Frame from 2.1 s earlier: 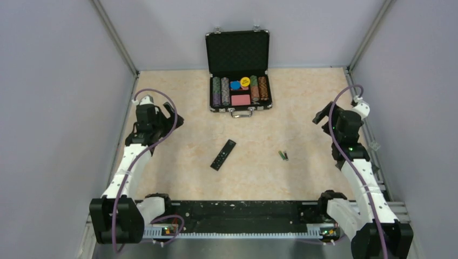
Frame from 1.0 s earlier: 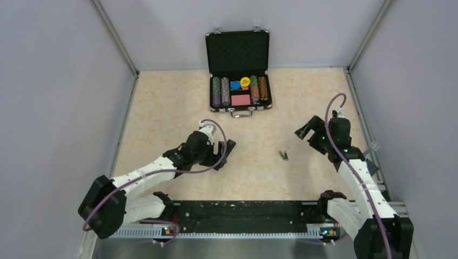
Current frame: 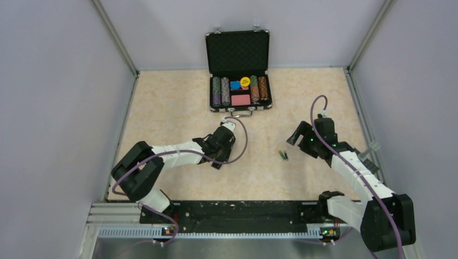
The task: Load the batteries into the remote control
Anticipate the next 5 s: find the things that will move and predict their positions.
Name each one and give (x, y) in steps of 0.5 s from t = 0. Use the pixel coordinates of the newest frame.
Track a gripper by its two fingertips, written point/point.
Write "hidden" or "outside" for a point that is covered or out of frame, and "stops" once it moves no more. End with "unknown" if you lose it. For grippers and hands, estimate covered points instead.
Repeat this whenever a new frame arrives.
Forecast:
black remote control: (224, 154) (228, 157) (236, 143) (241, 124) (245, 122) (244, 124) (242, 128) (241, 132) (241, 133) (240, 133) (237, 133)
robot's left gripper: (219, 152)/(227, 155) (224, 155)/(232, 158) (233, 142)/(240, 143) (241, 123)/(245, 123) (248, 120)/(250, 118) (246, 123)/(249, 121) (239, 121)/(246, 122) (237, 126)/(248, 135) (242, 132)/(249, 138) (243, 133)/(246, 136) (240, 133)/(243, 134)
robot's right gripper: (288, 141)/(302, 149) (277, 142)/(291, 148) (255, 128)/(268, 131) (244, 110)/(254, 111) (244, 105)/(251, 108) (245, 108)/(247, 111) (246, 115)/(248, 120) (250, 119)/(250, 126) (251, 122)/(251, 130) (251, 122)/(251, 130) (249, 121)/(250, 142)

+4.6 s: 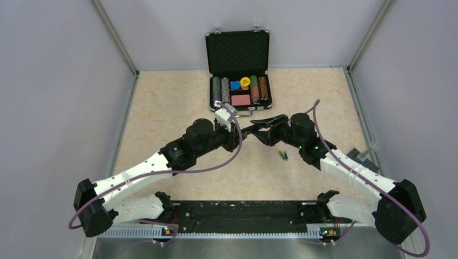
black remote control: (240, 133) (236, 133) (233, 133) (233, 133) (233, 132) (233, 132) (233, 130) (231, 130) (229, 130) stops
robot's left gripper: (243, 134)/(246, 136) (239, 133)/(242, 134) (232, 136)/(233, 135) (235, 133)/(236, 132) (234, 135)/(235, 134) (234, 135)/(235, 133) (234, 131)/(235, 130) (233, 131)/(233, 129) (229, 129)/(229, 128) (224, 127)/(225, 125) (223, 130)/(224, 129)
robot's right gripper: (251, 123)/(251, 131) (250, 123)/(252, 143) (247, 128)/(256, 133) (242, 130)/(247, 129) (243, 133)/(245, 134) (243, 132)/(243, 132) (244, 131)/(244, 131) (243, 132)/(243, 133) (243, 131)/(244, 132) (243, 128)/(245, 130) (245, 132)/(247, 133)

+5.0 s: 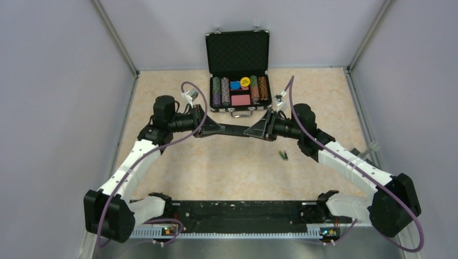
black remote control: (227, 129) (227, 131) (226, 133) (226, 135) (226, 136) (223, 137) (216, 143) (217, 144) (220, 144) (223, 143) (222, 137)
black battery cover: (242, 131) (241, 133) (241, 135) (241, 137) (240, 139) (238, 139) (238, 131) (244, 137) (249, 144) (253, 152) (254, 151)
robot's left gripper: (223, 130)/(224, 129) (223, 135)/(224, 134) (223, 136)/(224, 135) (223, 135)/(225, 134) (223, 136)/(224, 135) (221, 138)/(222, 136) (216, 144)/(218, 143) (213, 145)/(215, 145) (213, 142)/(215, 142) (218, 142)/(219, 144) (220, 142)/(220, 144)
robot's right gripper: (245, 132)/(247, 133) (247, 134)/(250, 135) (243, 132)/(252, 136) (239, 136)/(247, 139) (242, 140)/(245, 141) (243, 141)/(244, 141) (242, 132)/(242, 132) (254, 149)/(255, 150) (257, 148)/(270, 154) (244, 145)/(250, 139) (236, 149)/(237, 145)

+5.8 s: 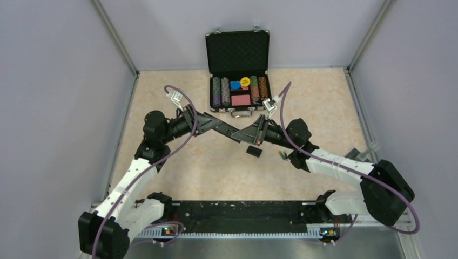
black remote control: (222, 127) (218, 128) (214, 129) (213, 130) (214, 131) (214, 131) (216, 132) (222, 135) (227, 136) stops
small green battery: (286, 155) (286, 155) (286, 155) (286, 155) (288, 155) (288, 155) (283, 150) (271, 137) (256, 127) (241, 138) (235, 142)
small green battery: (281, 155) (281, 155) (281, 155) (283, 154) (285, 154) (285, 154) (280, 154) (273, 154) (267, 154) stops
robot's left gripper: (220, 122)/(221, 121) (217, 118)/(218, 118) (211, 123)/(213, 123) (212, 125)/(214, 125) (212, 126)/(214, 125) (212, 126)/(214, 125) (213, 126)/(215, 126) (220, 130)/(221, 130) (227, 129)/(227, 129) stops
robot's right gripper: (231, 134)/(231, 134) (237, 132)/(243, 135) (277, 144)/(283, 146) (284, 154)/(291, 154) (284, 152)/(291, 153) (289, 150)/(292, 150) (288, 152)/(291, 153) (280, 143)/(281, 143) (255, 124)/(256, 123) (237, 134)/(238, 133) (232, 140)/(233, 139)

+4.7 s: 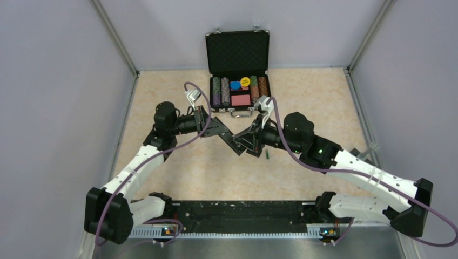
black remote control: (228, 136) (228, 135) (227, 134) (227, 134) (227, 133) (227, 133) (227, 133) (226, 131) (224, 128) stops
robot's left gripper: (228, 130)/(229, 129) (228, 129)/(229, 128) (228, 128)/(229, 127) (228, 127)/(229, 127) (228, 127)/(229, 126) (228, 126)/(229, 126) (228, 127)/(229, 126) (226, 125)/(226, 125) (223, 120)/(224, 120) stops
robot's right gripper: (234, 137)/(235, 136) (233, 139)/(233, 138) (232, 139)/(233, 138) (233, 141)/(234, 140) (233, 143)/(234, 140) (231, 146)/(236, 140) (231, 144)/(241, 133) (232, 130)/(251, 123) (226, 134)/(243, 136) (226, 134)/(240, 138) (226, 132)/(236, 136)

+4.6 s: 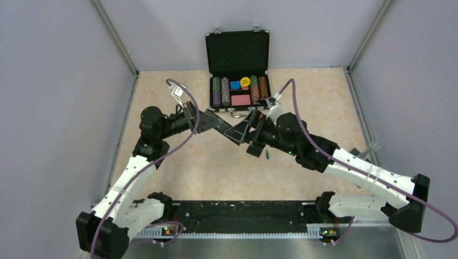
black remote control: (223, 127) (223, 127) (223, 127) (225, 126) (225, 126) (225, 134) (226, 137) (226, 140) stops
small green battery: (232, 136) (232, 136) (232, 137) (234, 136) (235, 135) (234, 145) (234, 148) (233, 150) stops
small green battery: (267, 154) (267, 154) (267, 154) (267, 154) (267, 154) (267, 154) hidden hidden hidden hidden (250, 141)
robot's left gripper: (223, 120)/(223, 120) (223, 120)/(223, 120) (222, 120)/(223, 120) (224, 119)/(225, 119) (224, 119)/(225, 118) (224, 128)/(225, 127) (224, 134)/(225, 133) stops
robot's right gripper: (225, 132)/(239, 137) (227, 132)/(236, 136) (229, 134)/(234, 136) (230, 134)/(235, 136) (231, 133)/(242, 137) (249, 128)/(261, 130) (266, 149)/(274, 149) (268, 157)/(272, 156) (266, 154)/(271, 153) (267, 152)/(268, 152) (254, 136)/(255, 135)

